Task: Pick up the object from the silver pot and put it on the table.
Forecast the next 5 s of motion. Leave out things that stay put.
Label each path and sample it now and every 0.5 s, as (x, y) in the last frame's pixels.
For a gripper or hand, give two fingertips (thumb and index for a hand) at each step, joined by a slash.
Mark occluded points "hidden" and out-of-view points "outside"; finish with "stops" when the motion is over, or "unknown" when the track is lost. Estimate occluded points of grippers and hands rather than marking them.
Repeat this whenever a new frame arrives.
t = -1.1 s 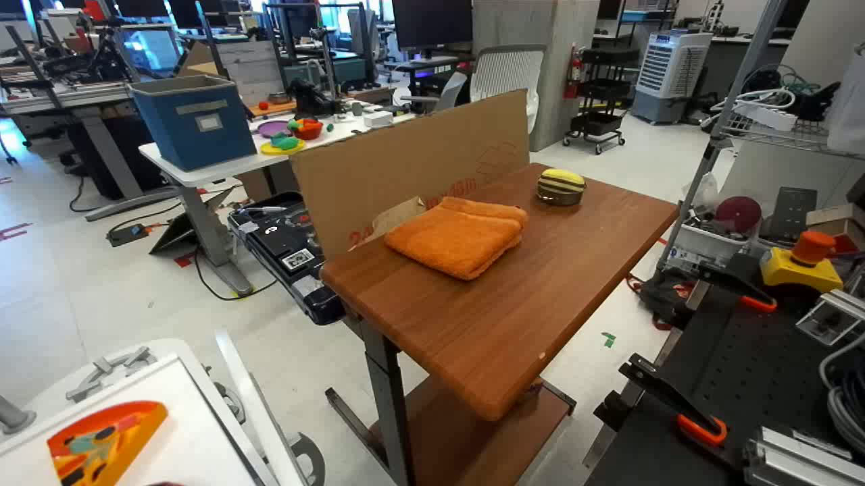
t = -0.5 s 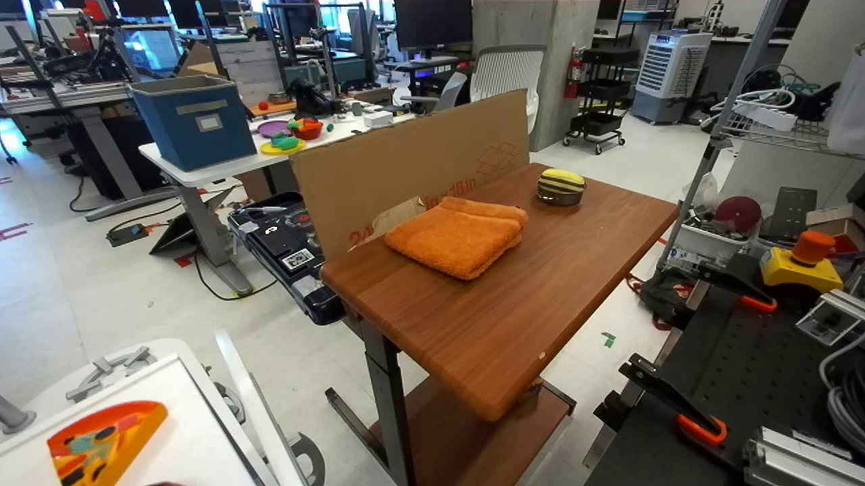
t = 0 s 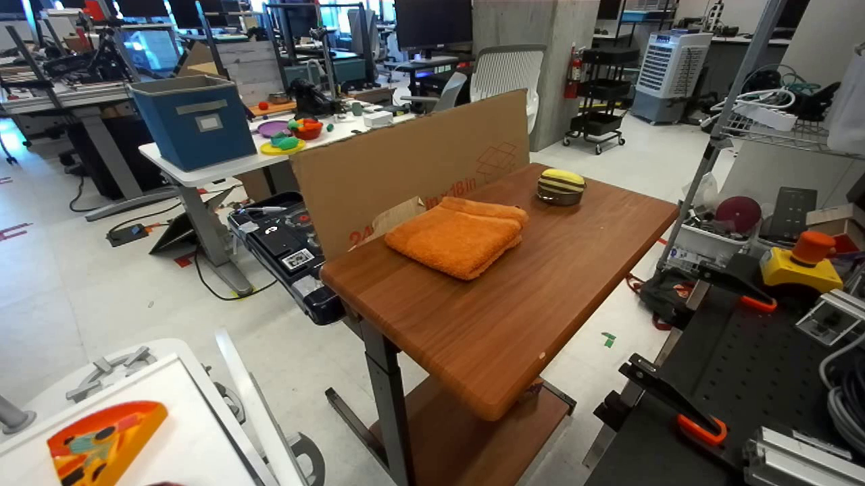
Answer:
yellow and brown striped plush toy: (561, 184) (561, 184) (561, 184) (561, 184) (561, 184) (561, 184) (561, 184) (561, 183) (561, 182) (573, 151) (589, 167)
dark blue plastic bin: hidden hidden hidden hidden hidden hidden (65, 42) (193, 35) (352, 29) (477, 25) hidden
human hand: outside outside outside outside outside outside outside (154, 13)/(177, 40) (356, 8)/(369, 32) (495, 10)/(502, 29) outside
gripper: outside outside outside/(548, 5) (598, 54)/(557, 63) (612, 91)/(576, 100) (617, 123)/(587, 134) (594, 148)/(567, 159) (576, 169)/(556, 178) (564, 178)/(560, 180) (574, 138)/(572, 139) (599, 156)/(597, 158)

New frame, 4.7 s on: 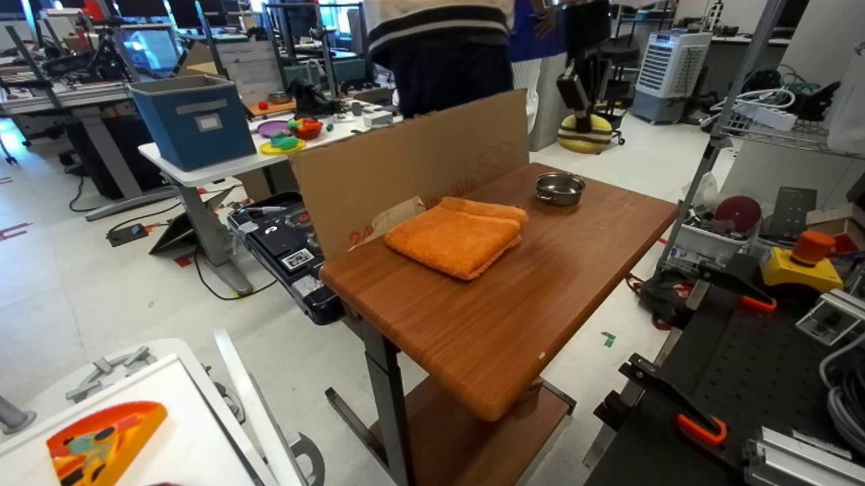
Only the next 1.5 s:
yellow and brown striped plush toy: (585, 134) (593, 196) (594, 221) (595, 243)
gripper: (588, 129)/(586, 131) (596, 190)/(594, 192) (600, 235)/(597, 239) (627, 191)/(608, 210)

